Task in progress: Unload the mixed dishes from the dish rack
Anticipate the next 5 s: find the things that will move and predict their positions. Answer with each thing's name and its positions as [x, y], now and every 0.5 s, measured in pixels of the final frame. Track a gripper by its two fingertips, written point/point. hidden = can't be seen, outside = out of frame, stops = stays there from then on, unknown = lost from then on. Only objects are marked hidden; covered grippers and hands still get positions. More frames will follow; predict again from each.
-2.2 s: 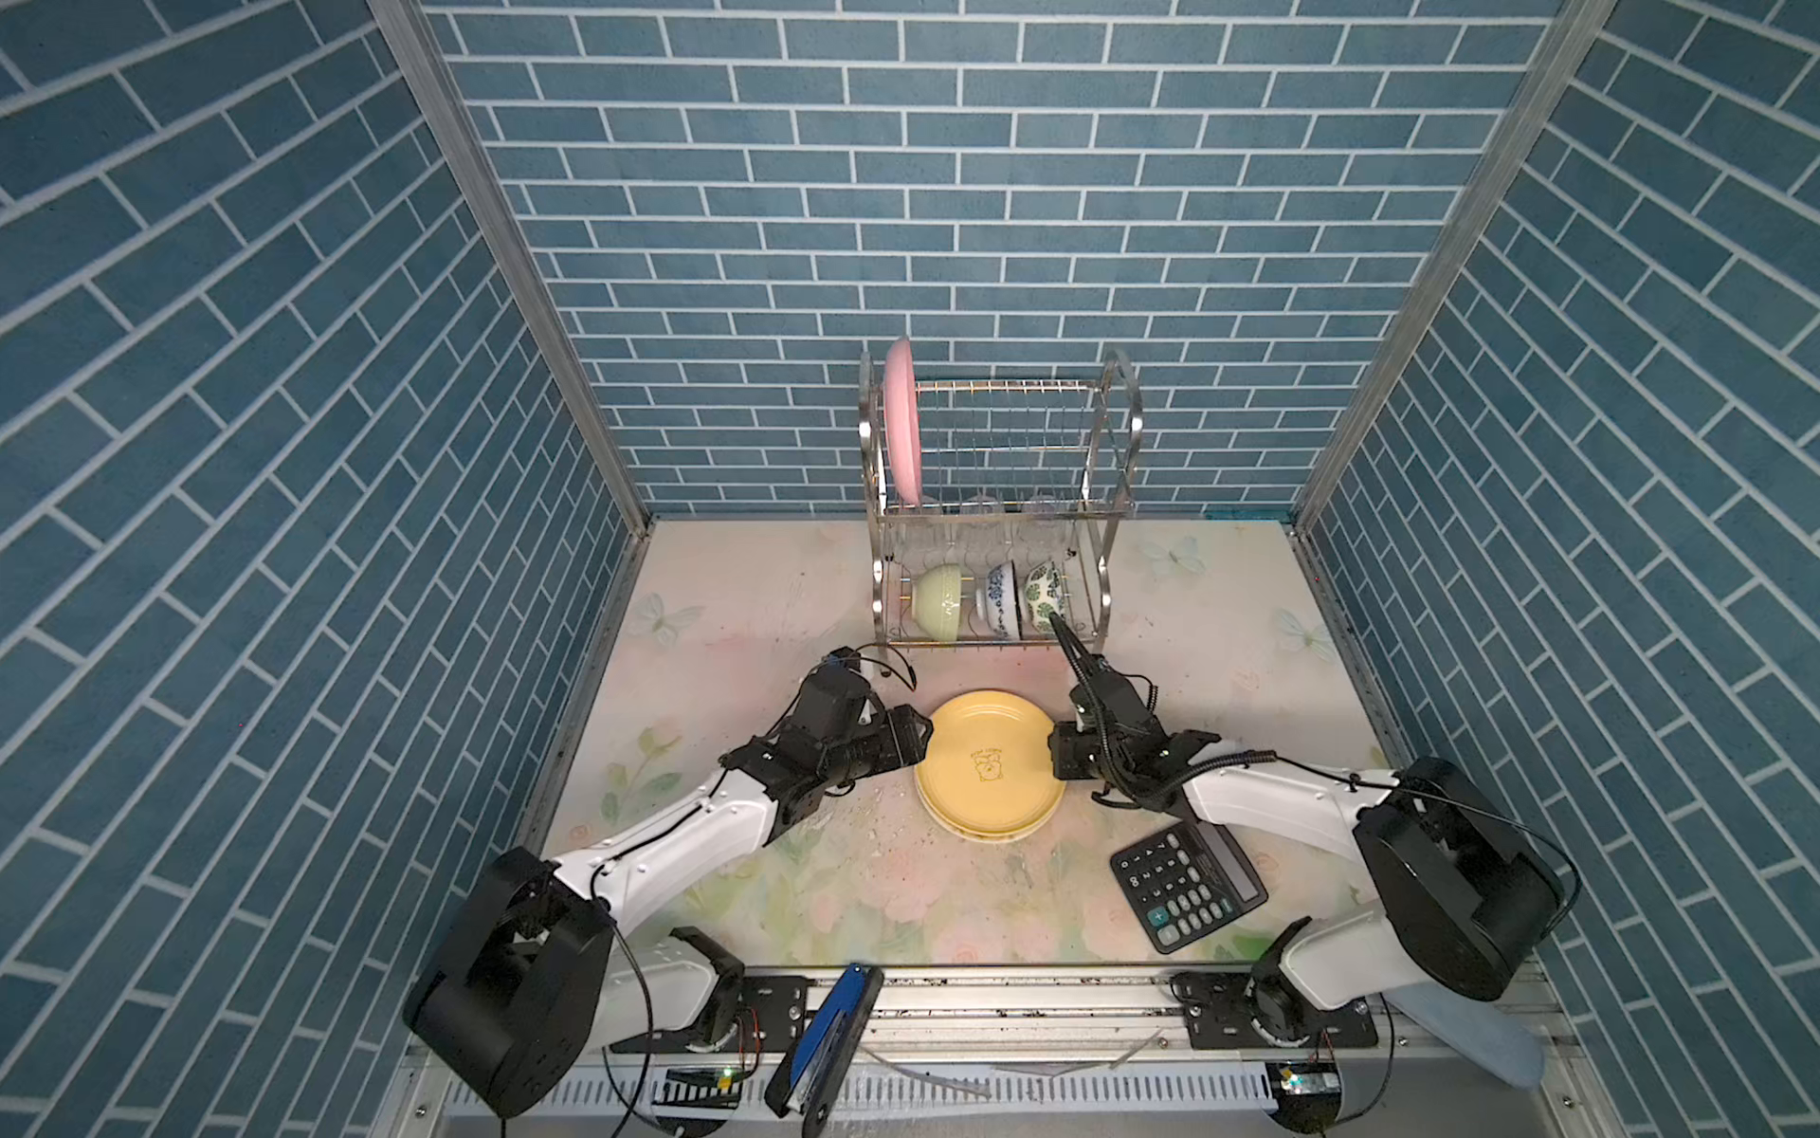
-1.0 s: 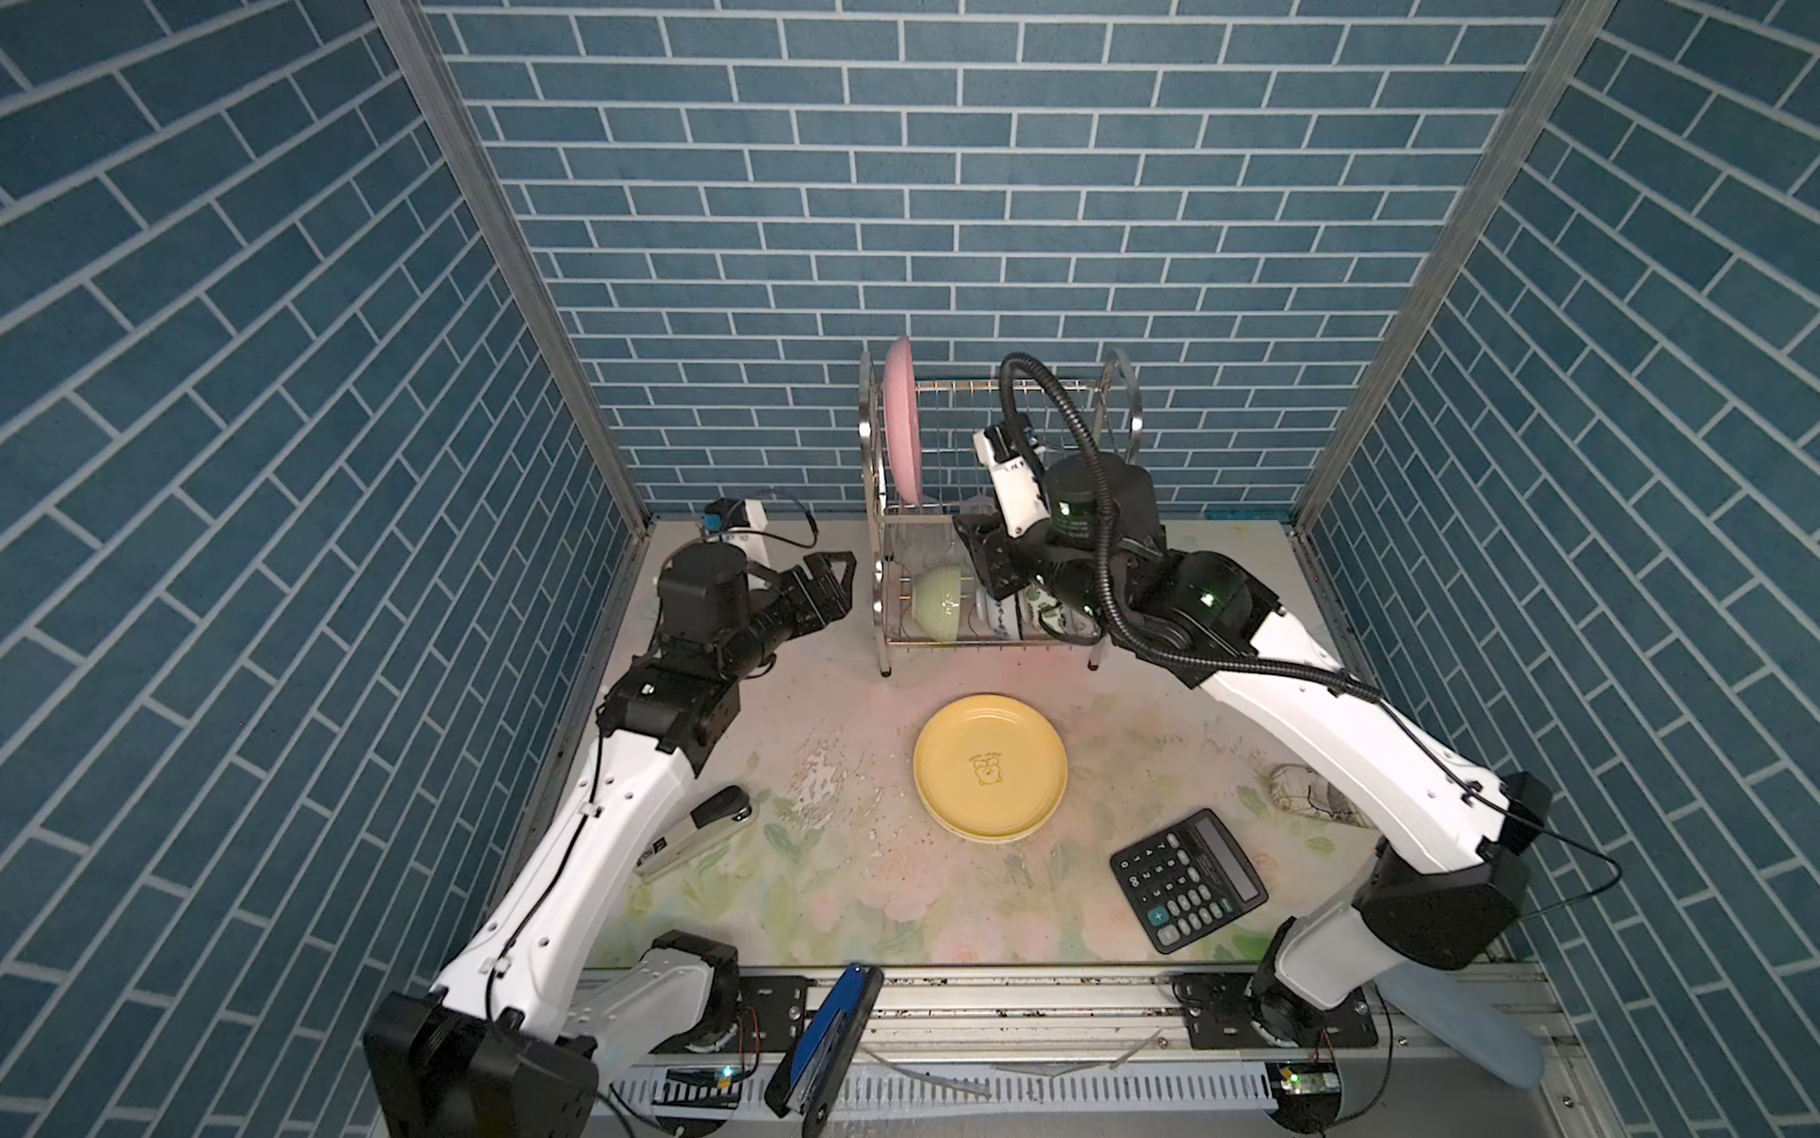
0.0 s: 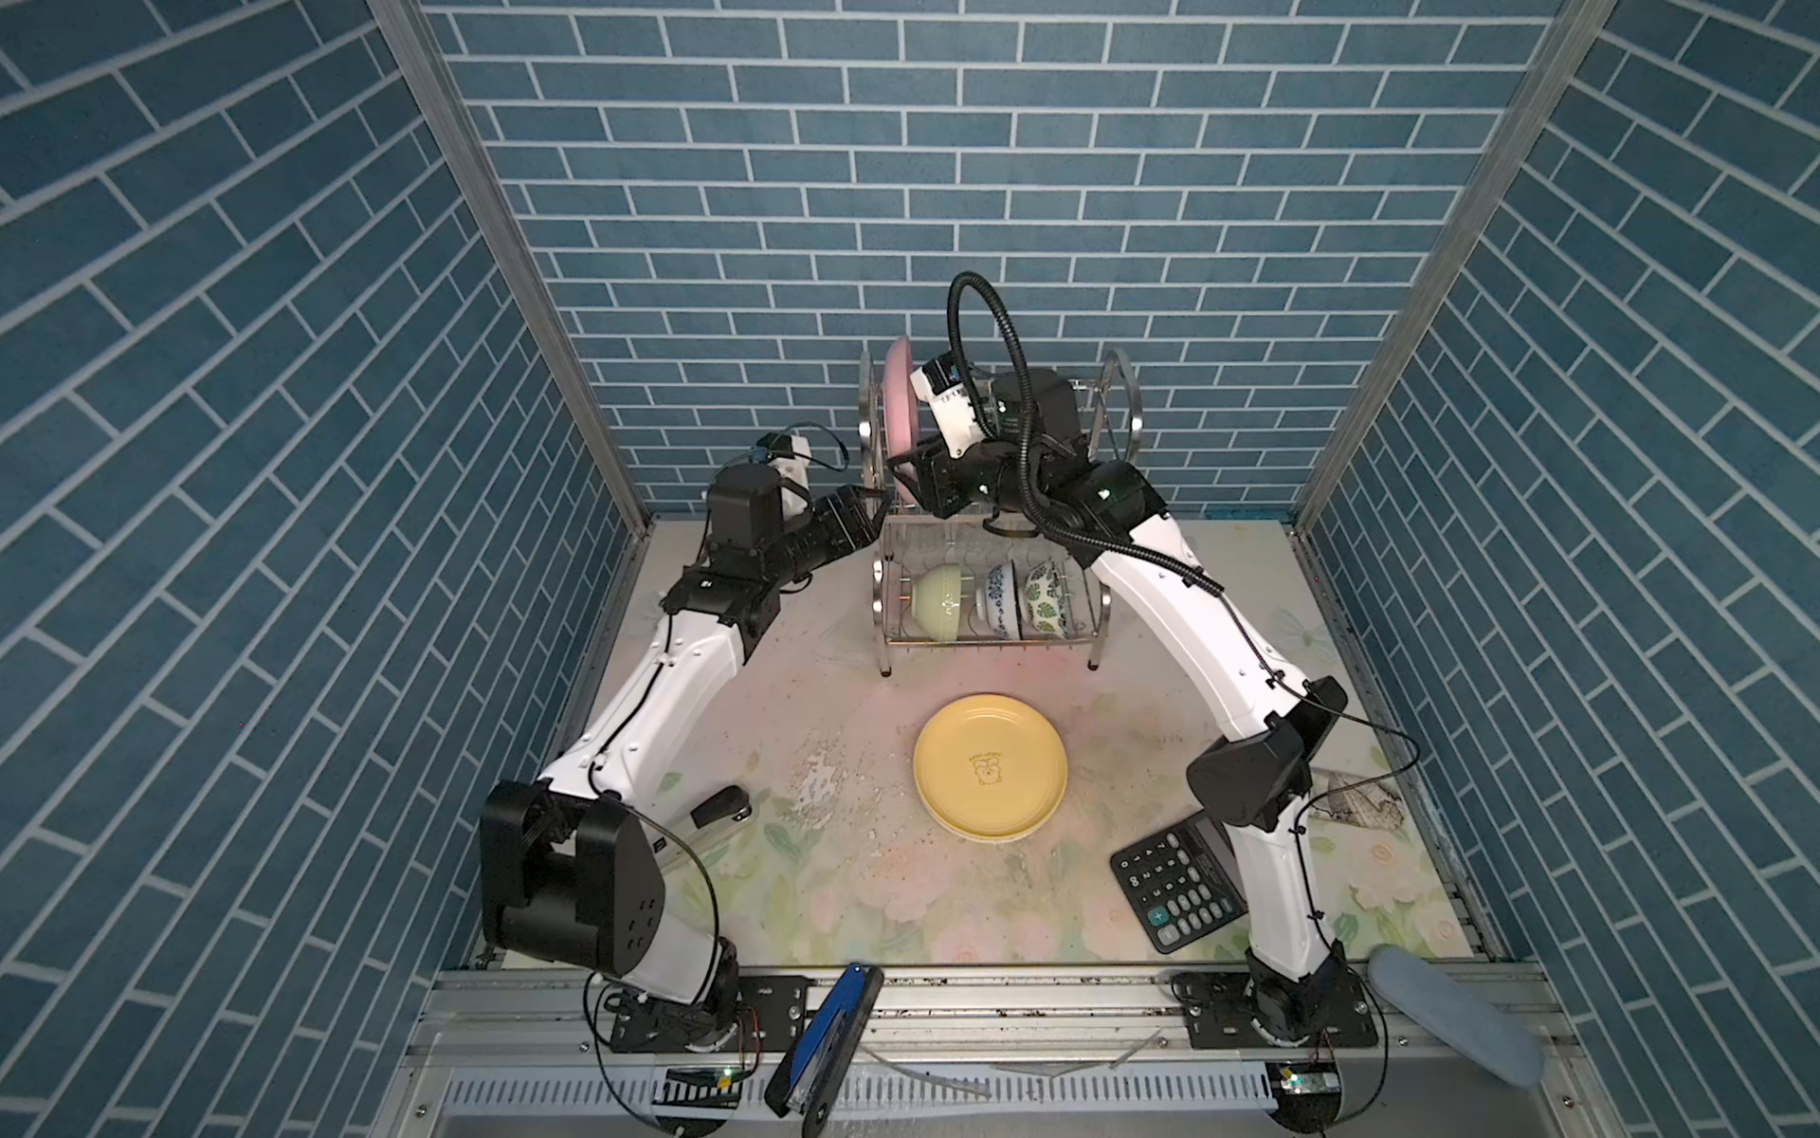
pink plate: [901, 421] [901, 421] [901, 421] [901, 417] [886, 415] [916, 497] [920, 623] [904, 696] [899, 705] [899, 703] [907, 691]
robot's left gripper: [852, 515]/[888, 497] [852, 514]/[888, 497] [852, 513]/[888, 496] [850, 513]/[886, 496] [843, 512]/[880, 495] [790, 497]/[840, 477] [762, 559]/[820, 537] [795, 672]/[847, 657] [836, 693]/[843, 690] [845, 707]/[851, 704] [853, 692]/[859, 689]
robot's right gripper: [888, 465]/[916, 449] [881, 451]/[897, 443] [884, 446]/[890, 443] [882, 448]/[888, 445] [874, 465]/[879, 460] [913, 575]/[918, 567] [918, 726]/[922, 716] [905, 779]/[906, 770] [898, 787]/[899, 778] [955, 796]/[999, 710] [1023, 737]/[1068, 703]

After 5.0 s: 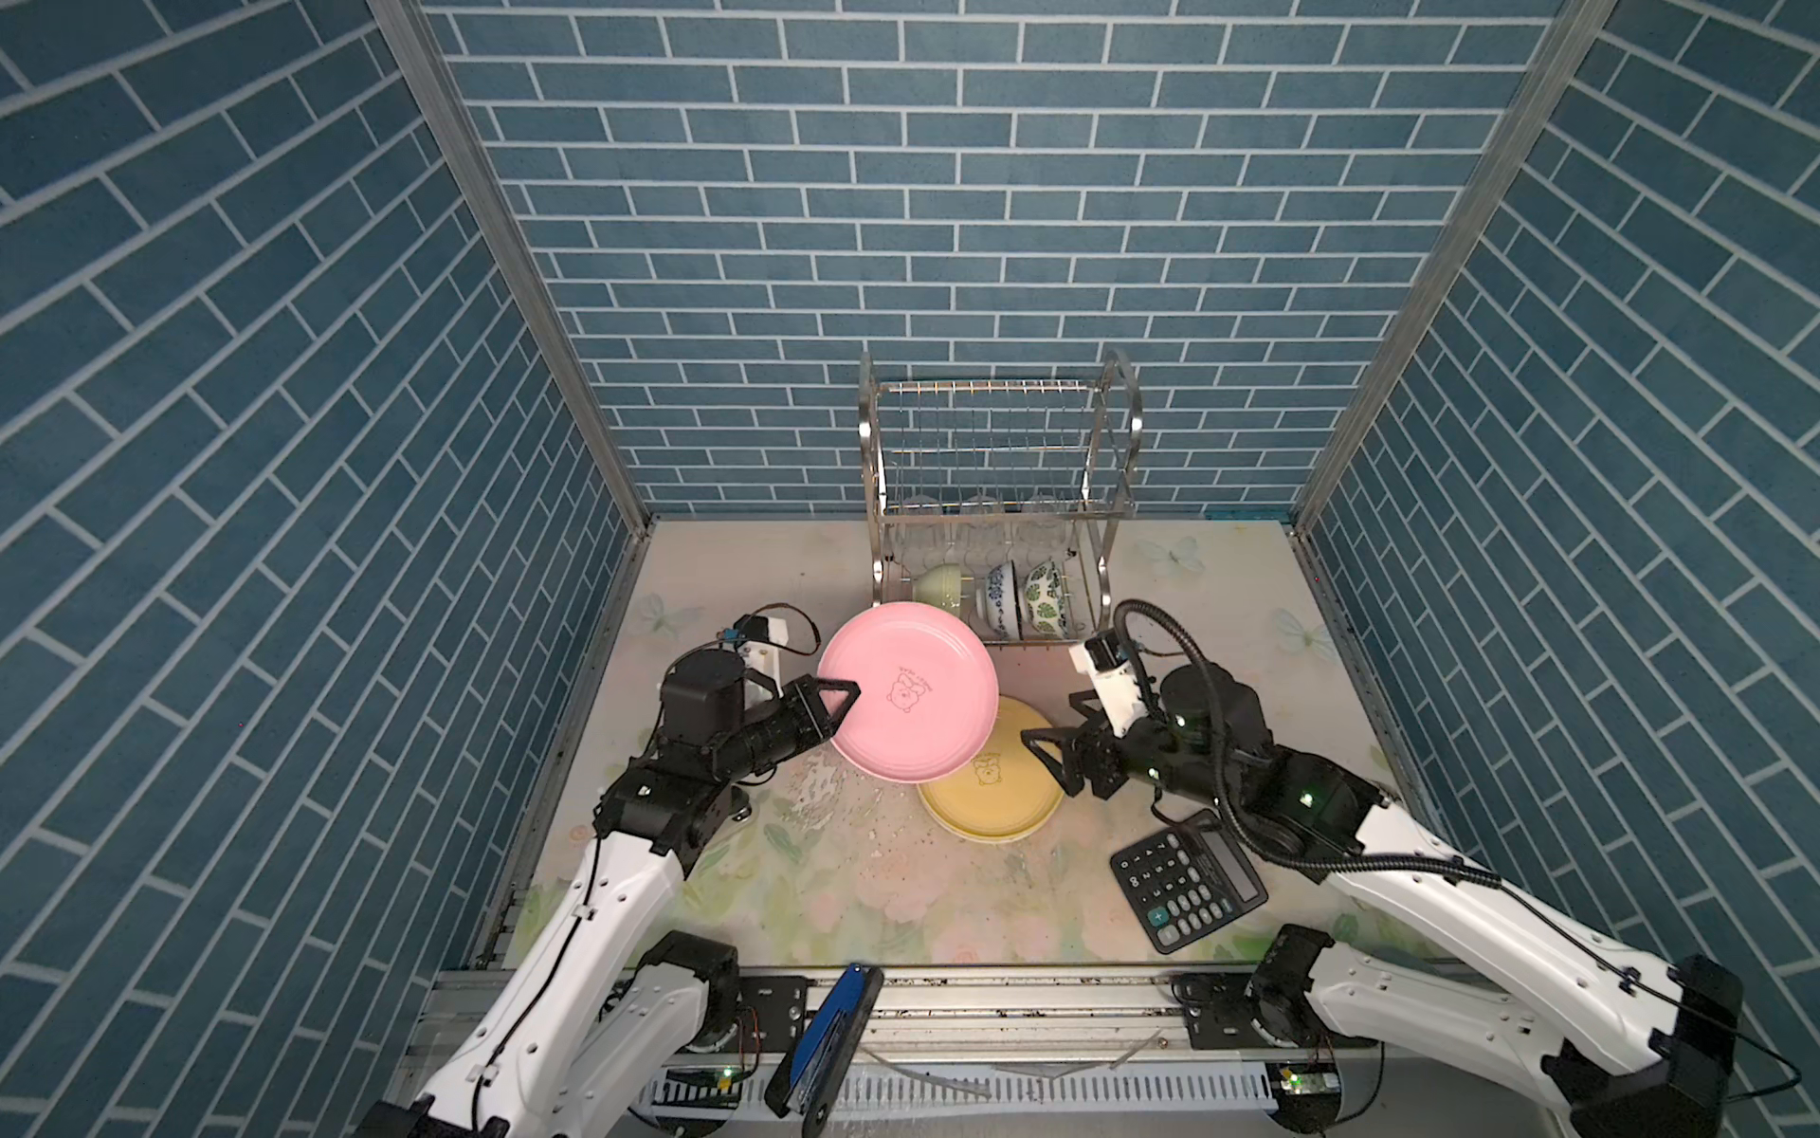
pink plate: [907, 691] [936, 697] [961, 700] [985, 738] [989, 754] stops
robot's left gripper: [853, 692]/[859, 689] [882, 696]/[888, 693] [910, 704]/[916, 701] [908, 754]/[929, 746] [908, 762]/[929, 755] [900, 770]/[922, 763] [874, 743]/[909, 736] [827, 726]/[880, 721] [749, 742]/[812, 730] [741, 750]/[804, 737] [767, 726]/[828, 714]
robot's right gripper: [1023, 737]/[1068, 703] [1007, 704]/[1030, 699] [1034, 701]/[1037, 701] [1059, 735]/[1063, 735] [1062, 749]/[1066, 749] [1056, 753]/[1076, 755] [1069, 740]/[1111, 745] [1117, 740]/[1166, 744] [1146, 730]/[1199, 733] [1146, 730]/[1200, 730] [1104, 690]/[1119, 687]

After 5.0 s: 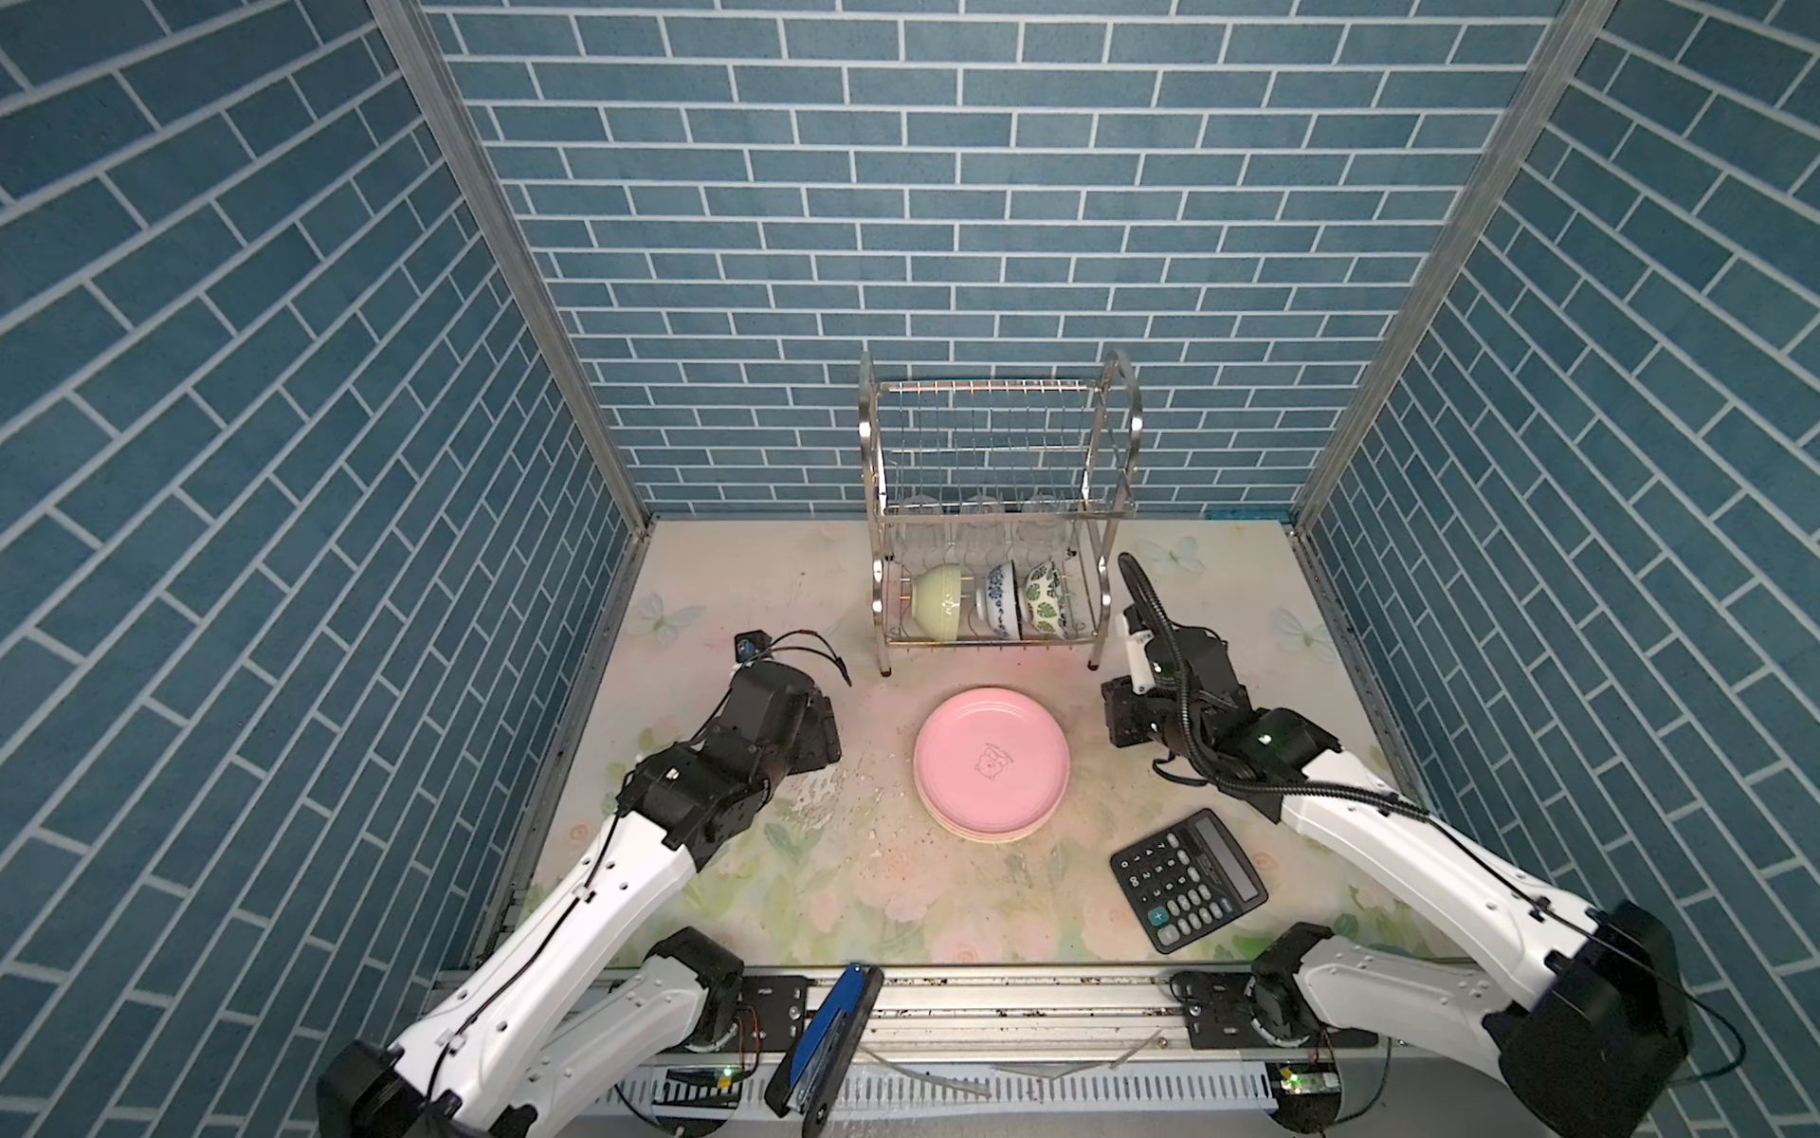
robot's left gripper: [767, 726]/[828, 714] [821, 673]/[874, 664] [845, 627]/[890, 620] [855, 610]/[895, 605] [866, 603]/[897, 599] stops
robot's right gripper: [1104, 690]/[1119, 687] [1054, 633]/[1072, 628] [1060, 608]/[1075, 604] [1046, 592]/[1061, 588] [1039, 587]/[1054, 583] [1036, 584]/[1048, 581] [1030, 584]/[1038, 583] [1031, 579]/[1036, 580] [1038, 575]/[1040, 576] [1045, 572]/[1047, 573] [1048, 551]/[1050, 552]

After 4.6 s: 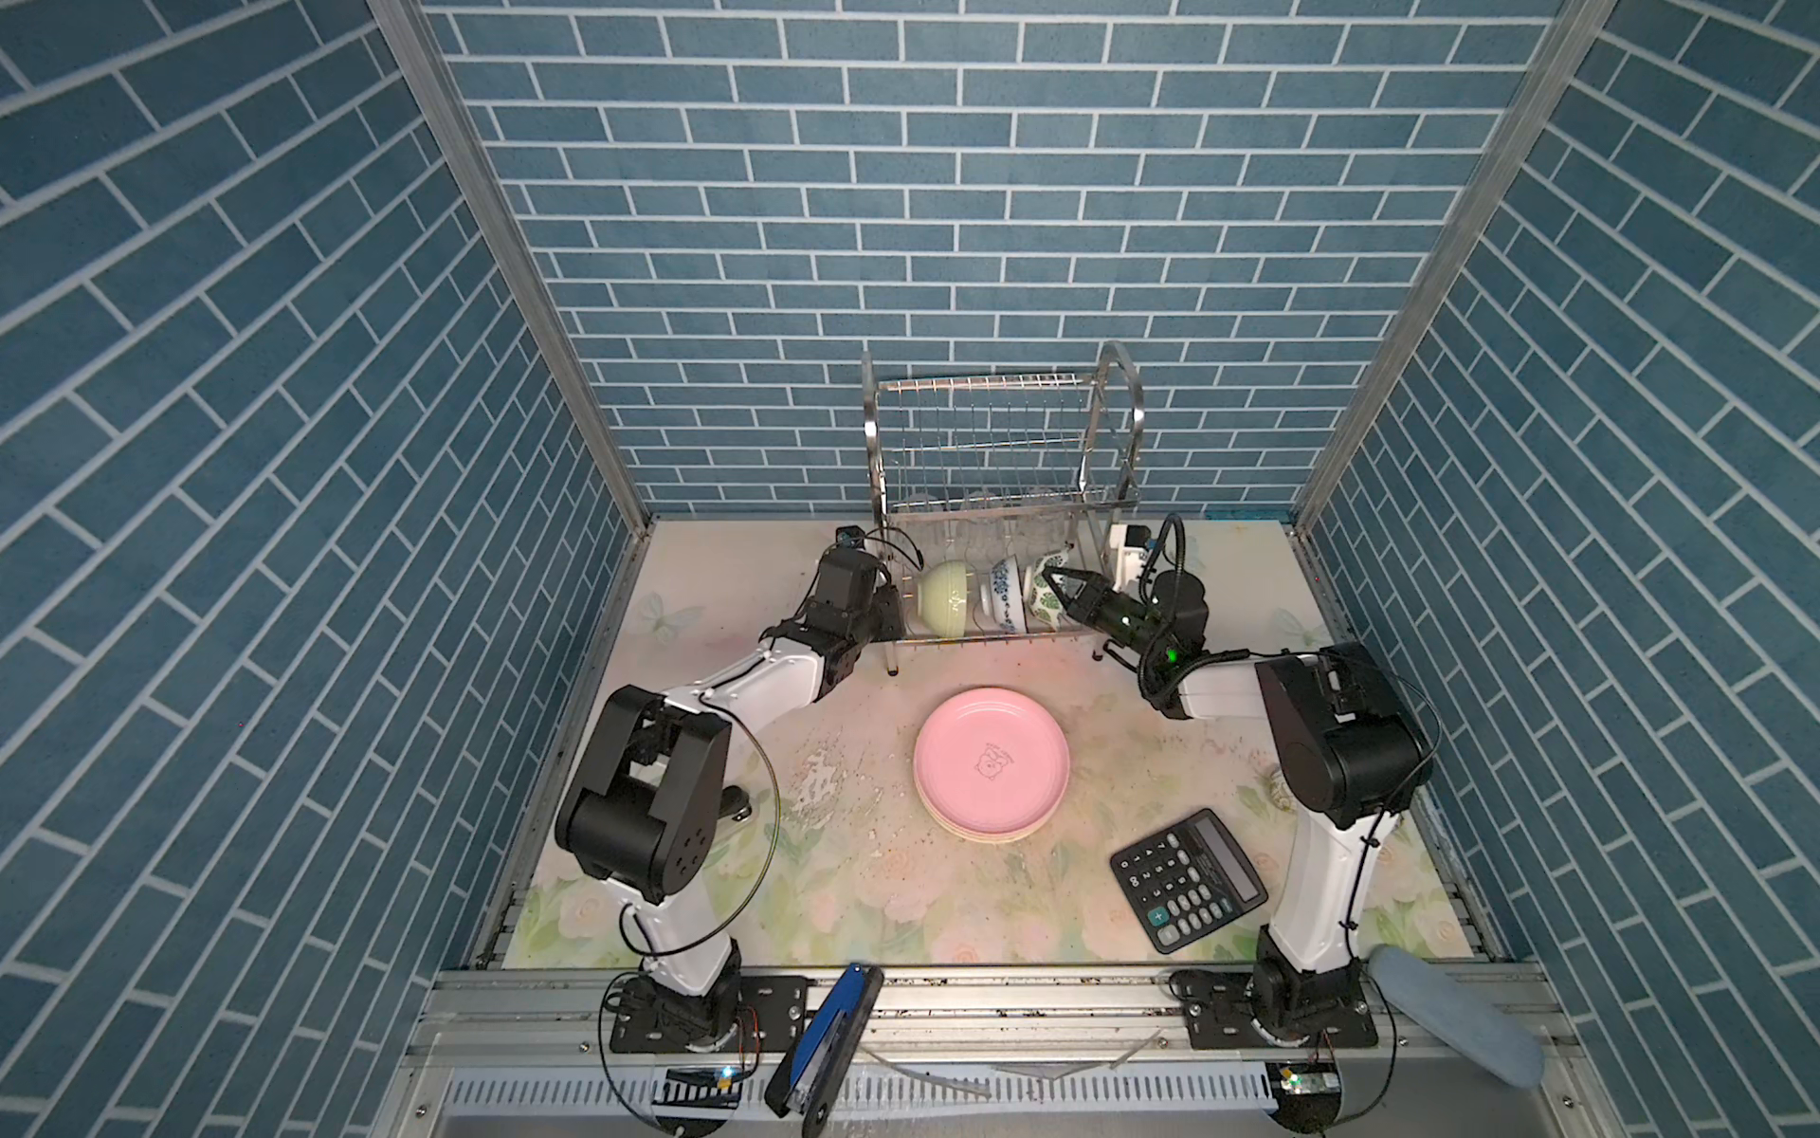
green leaf-patterned bowl: [1049, 586] [1049, 569] [1044, 597] [1045, 642] [1166, 723] [1160, 731] [1149, 723] stops
robot's right gripper: [1046, 570]/[1047, 571] [1049, 553]/[1051, 554] [1042, 580]/[1044, 582] [1031, 629]/[1034, 629] [1123, 713]/[1129, 713] [1121, 727]/[1127, 727] [1110, 724]/[1115, 723] [1092, 717]/[1117, 713] [1066, 663]/[1093, 661] [1032, 618]/[1050, 615] [1012, 598]/[1029, 594]

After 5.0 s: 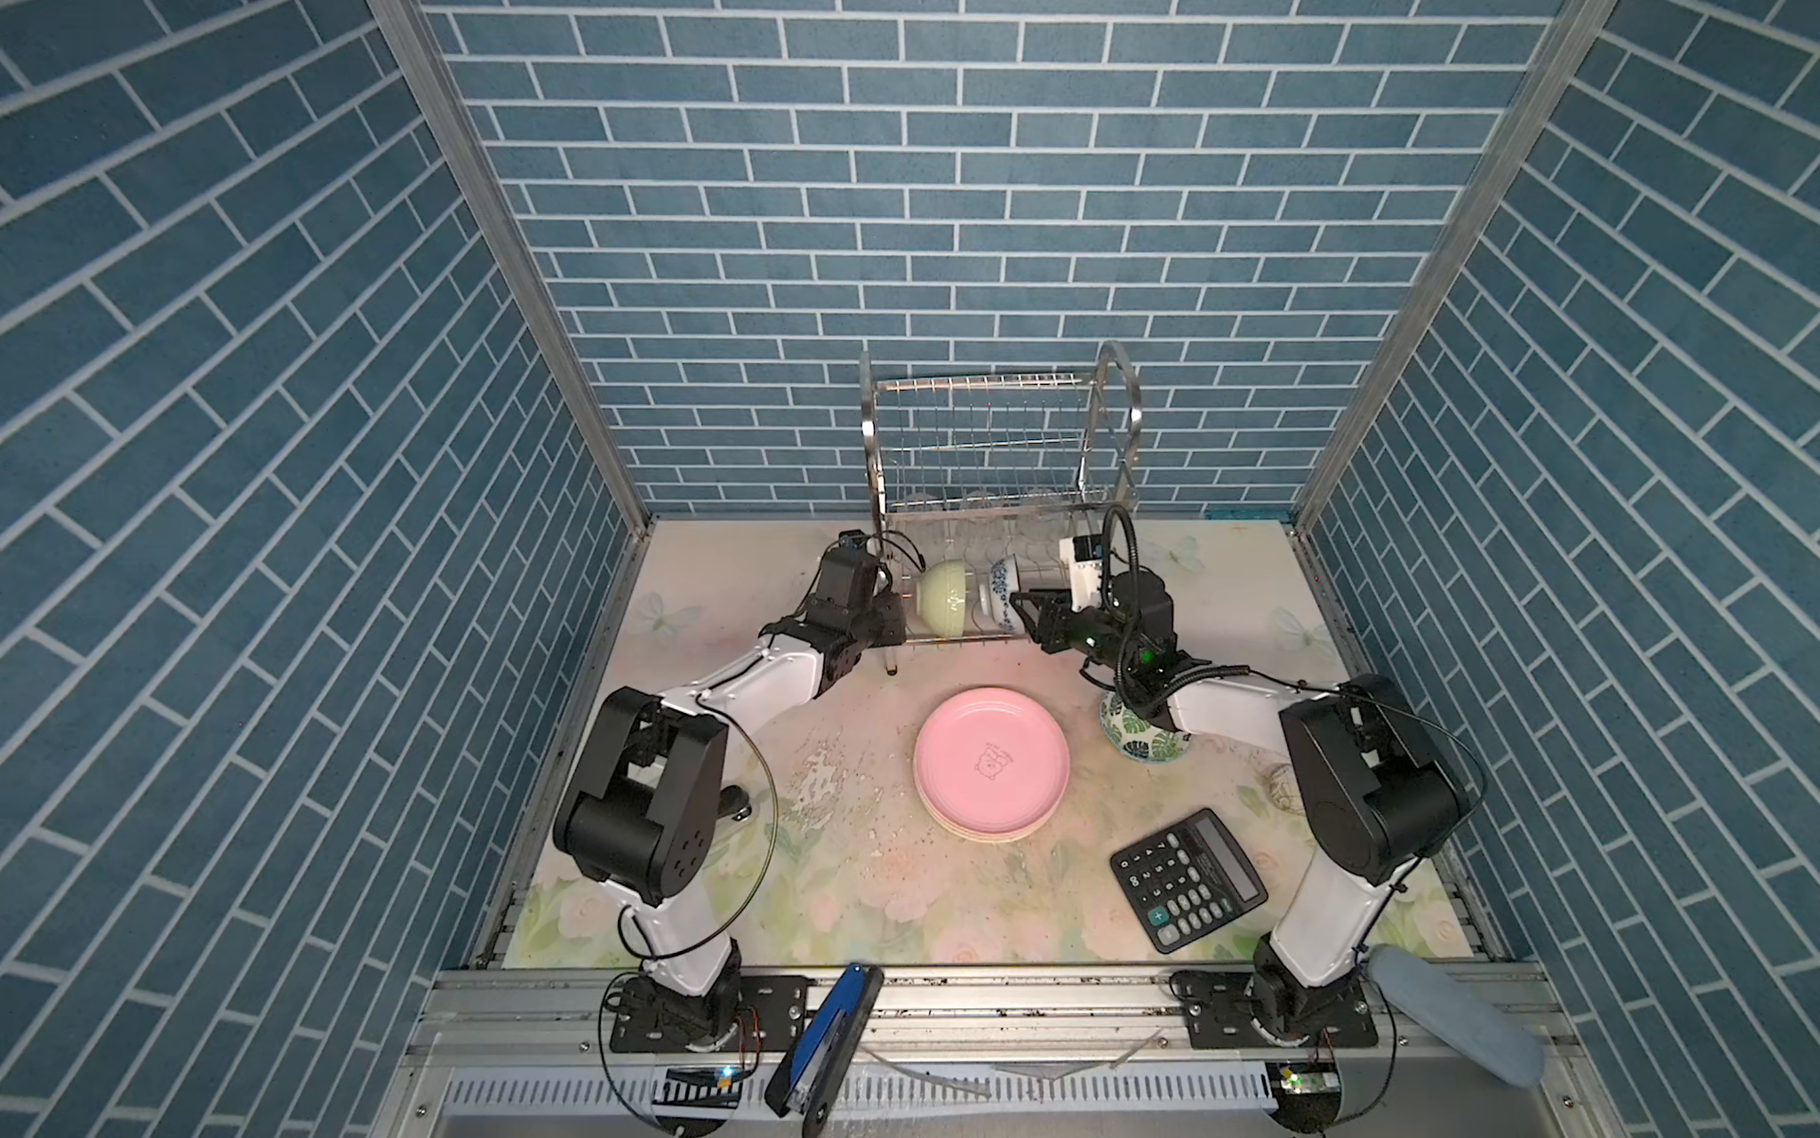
blue and white bowl: [1001, 595] [1001, 595] [1001, 595] [1001, 595] [1001, 595] [998, 595] [995, 569] [998, 592] [998, 640] [1096, 693] [1145, 714]
robot's right gripper: [1012, 598]/[1029, 594] [1007, 585]/[1024, 583] [995, 582]/[1007, 582] [988, 583]/[993, 583] [987, 583]/[991, 583] [987, 583]/[990, 584] [991, 559]/[992, 559] [990, 584]/[992, 584] [989, 639]/[992, 639] [1067, 707]/[1072, 706] [1123, 713]/[1130, 712]

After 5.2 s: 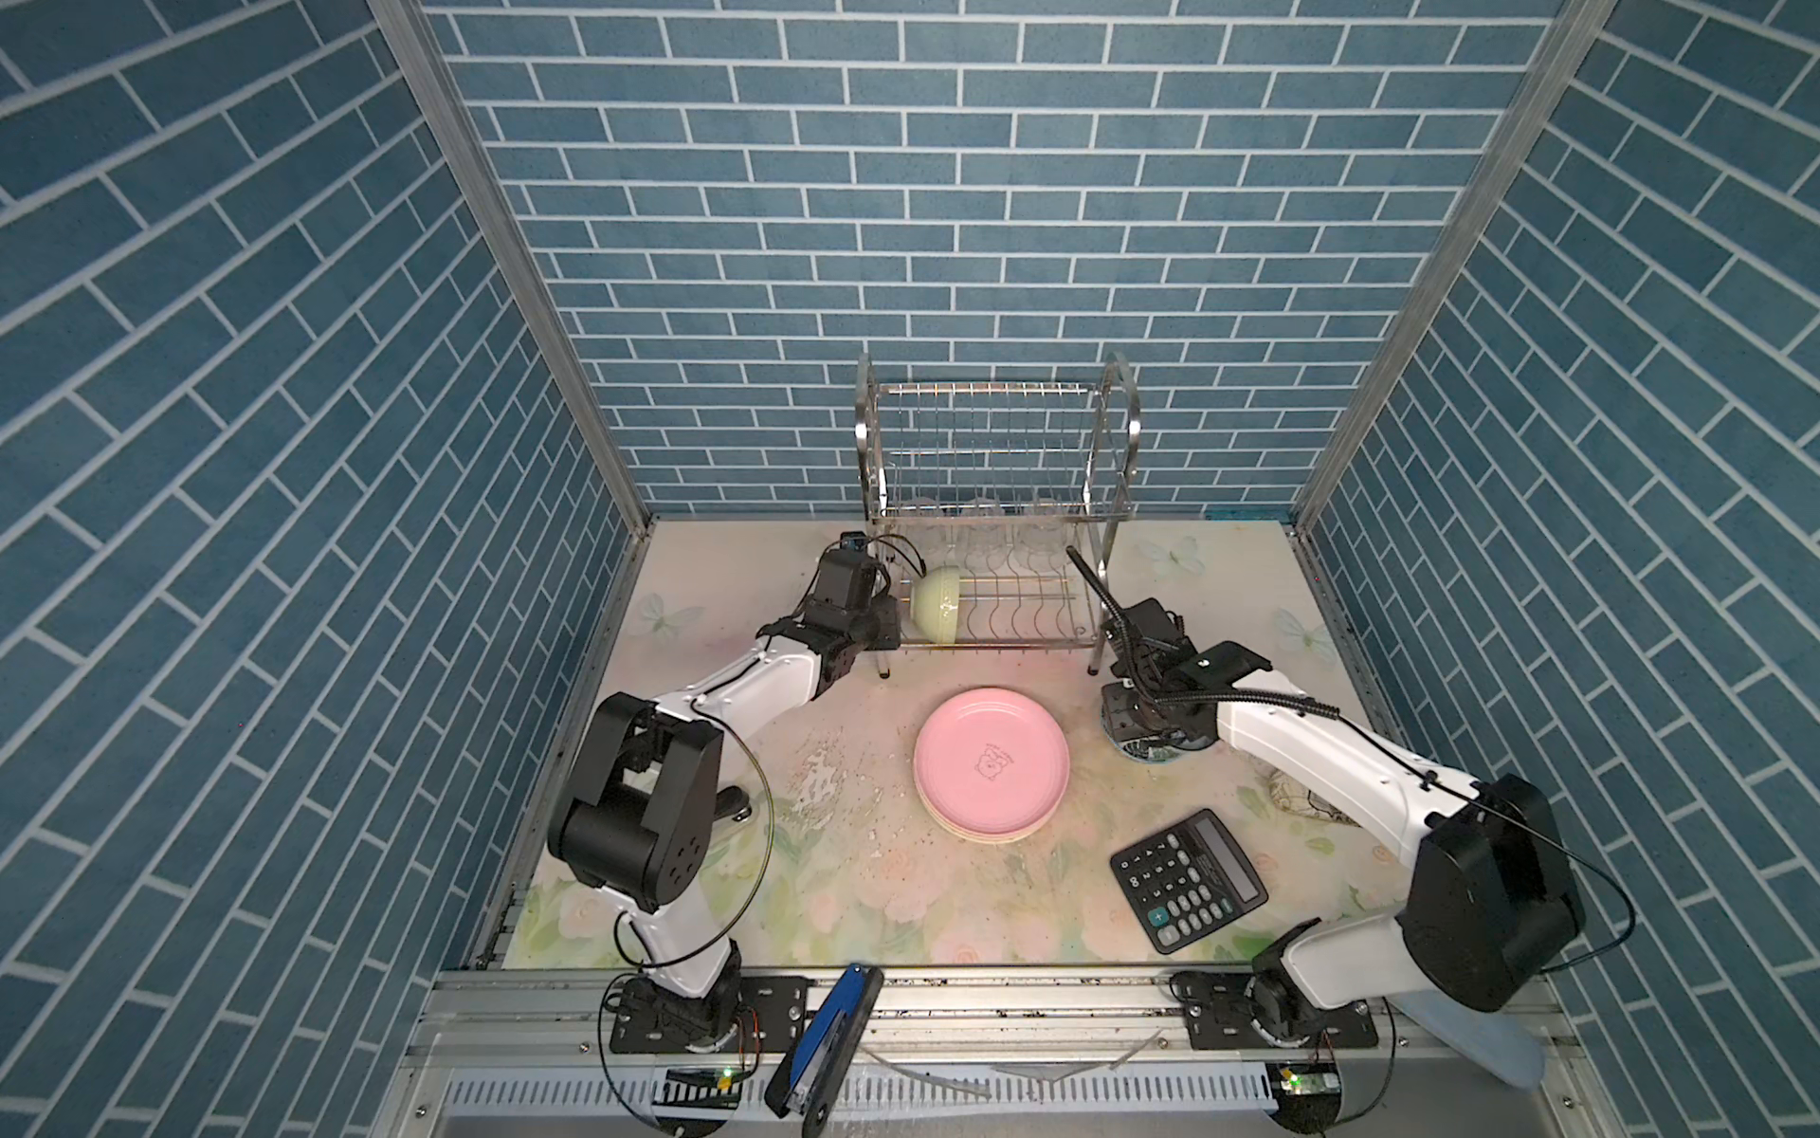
robot's right gripper: [1128, 713]/[1134, 712] [1119, 711]/[1126, 710] [1110, 719]/[1117, 718] [1105, 719]/[1111, 718] [1093, 718]/[1115, 713] [1100, 696]/[1118, 693] [1042, 652]/[1054, 650] [971, 605]/[993, 602] [953, 608]/[972, 605] [937, 596]/[955, 594] [924, 597]/[940, 596]

